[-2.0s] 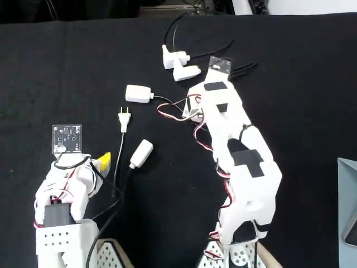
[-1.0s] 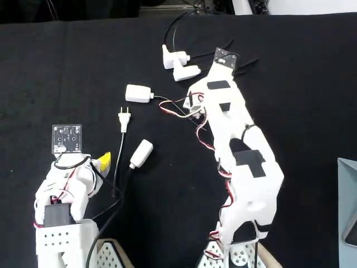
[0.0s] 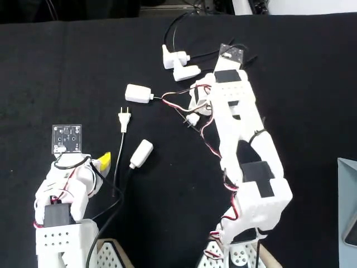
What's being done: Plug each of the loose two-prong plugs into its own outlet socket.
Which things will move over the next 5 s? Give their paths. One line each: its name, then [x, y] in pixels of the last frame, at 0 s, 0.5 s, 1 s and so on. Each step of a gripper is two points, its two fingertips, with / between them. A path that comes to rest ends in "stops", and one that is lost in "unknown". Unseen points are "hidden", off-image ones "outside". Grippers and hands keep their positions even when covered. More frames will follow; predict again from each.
left gripper: [106, 152]/[110, 152] [106, 152]/[110, 152] [106, 152]/[110, 152] [106, 152]/[110, 152] [106, 152]/[110, 152] [106, 152]/[110, 152] [106, 152]/[110, 152] [105, 152]/[109, 153] [101, 152]/[105, 153] [80, 162]/[85, 162] [80, 162]/[85, 162]
right gripper: [194, 105]/[211, 114] [189, 112]/[202, 120] [190, 108]/[200, 116] [189, 109]/[199, 116] [177, 123]/[186, 127] [169, 136]/[178, 139] [168, 148]/[176, 151] [167, 159]/[176, 162] [170, 164]/[178, 167] [170, 164]/[178, 167] [169, 160]/[177, 164]

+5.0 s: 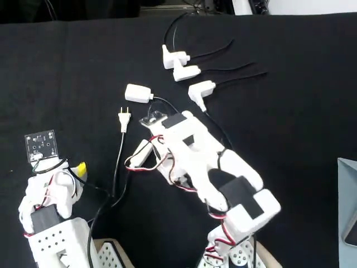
white two-prong plug with black cord: hidden hidden hidden [147, 141] [147, 145] [147, 147] [154, 141] [171, 129] [181, 126] stops
left gripper: [80, 162]/[85, 162] [80, 162]/[85, 162] [80, 162]/[85, 162] [74, 145]/[79, 144] [78, 130]/[101, 124] [98, 128]/[134, 129] [100, 128]/[137, 134] [86, 116]/[118, 123] [110, 91]/[126, 108] [130, 82]/[138, 103] [136, 83]/[143, 100]
right gripper: [169, 160]/[177, 164] [167, 152]/[175, 155] [164, 143]/[173, 146] [155, 142]/[162, 140] [147, 149]/[154, 141] [146, 152]/[153, 143] [154, 146]/[161, 137] [171, 134]/[178, 125] [181, 131]/[189, 122] stops

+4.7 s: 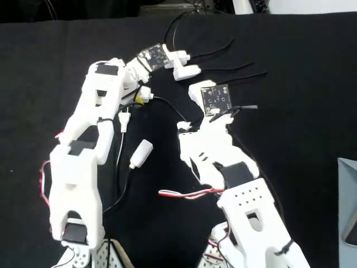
white two-prong plug with black cord: [184, 126] [184, 126] [184, 126] [184, 126] [184, 126] [184, 126] [184, 126] [201, 123] [208, 123] [210, 124] [205, 128]
white outlet socket with black cord: [139, 94] [139, 91] [139, 91] [139, 90] [139, 89] [140, 89] [152, 107] [167, 118] [167, 135] [164, 155] [162, 168]
joined white plug and socket: [201, 93] [202, 92] [202, 92] [202, 92] [202, 92] [202, 92] [202, 92] [206, 94] [209, 96] [211, 97] [212, 97]
left gripper: [136, 83]/[143, 104] [137, 83]/[143, 98] [138, 83]/[144, 97] [138, 83]/[144, 97] [138, 83]/[145, 97] [139, 82]/[145, 96] [151, 98]/[157, 112] [168, 108]/[175, 121] [168, 126]/[176, 139] [163, 146]/[172, 160] [149, 157]/[158, 169]
right gripper: [184, 131]/[192, 122] [184, 131]/[192, 122] [184, 131]/[192, 122] [184, 131]/[192, 122] [184, 131]/[192, 122] [184, 131]/[192, 122] [184, 131]/[192, 122] [201, 128]/[210, 120] [208, 129]/[217, 121] [210, 130]/[219, 122] [206, 134]/[214, 126]

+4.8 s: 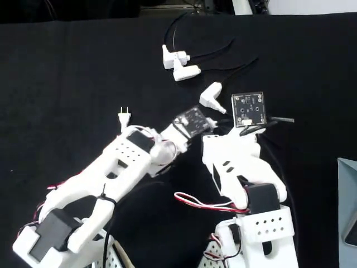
white two-prong plug with black cord: [211, 124] [195, 133] [180, 142] [170, 148] hidden hidden hidden hidden hidden hidden hidden
left gripper: [161, 159]/[170, 172] [133, 155]/[141, 164] [105, 152]/[113, 156] [85, 150]/[91, 151] [75, 153]/[80, 152] stops
right gripper: [212, 130]/[220, 122] [196, 139]/[204, 131] [180, 148]/[188, 139] [168, 157]/[176, 148] [161, 165]/[168, 158] [159, 166]/[166, 158] [160, 167]/[167, 159] [160, 166]/[167, 159] [161, 166]/[168, 159] stops

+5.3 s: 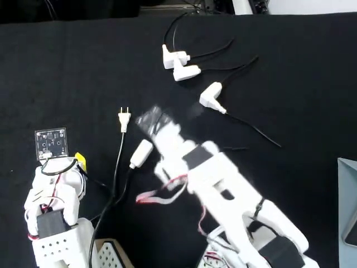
white two-prong plug with black cord: [124, 119] [124, 119] [124, 119] [124, 119] [124, 119] [124, 119] [124, 119] hidden hidden [118, 112] [141, 79]
left gripper: [74, 153]/[78, 152] [74, 153]/[78, 152] [74, 153]/[78, 152] [74, 153]/[78, 152] [74, 153]/[78, 152] [68, 154]/[72, 153] stops
right gripper: [164, 165]/[171, 158] [161, 154]/[169, 148] [159, 143]/[167, 137] [157, 128]/[168, 122] [156, 111]/[169, 105] [137, 122]/[152, 113] [123, 128]/[139, 120] [116, 124]/[132, 118] [114, 120]/[128, 115] [114, 116]/[124, 112] [137, 82]/[148, 80]

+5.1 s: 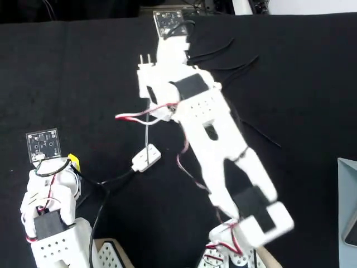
white two-prong plug with black cord: [146, 73] [176, 103] [205, 134] hidden hidden hidden [186, 143] [185, 143] [184, 144] [180, 147] hidden
right gripper: [141, 75]/[152, 74] [172, 104]/[182, 104] [202, 132]/[213, 134] [200, 139]/[207, 136] [198, 146]/[201, 137] [195, 150]/[197, 136] [190, 151]/[196, 132] [183, 150]/[190, 134] [177, 150]/[185, 137] [176, 153]/[182, 142] [176, 158]/[182, 147]

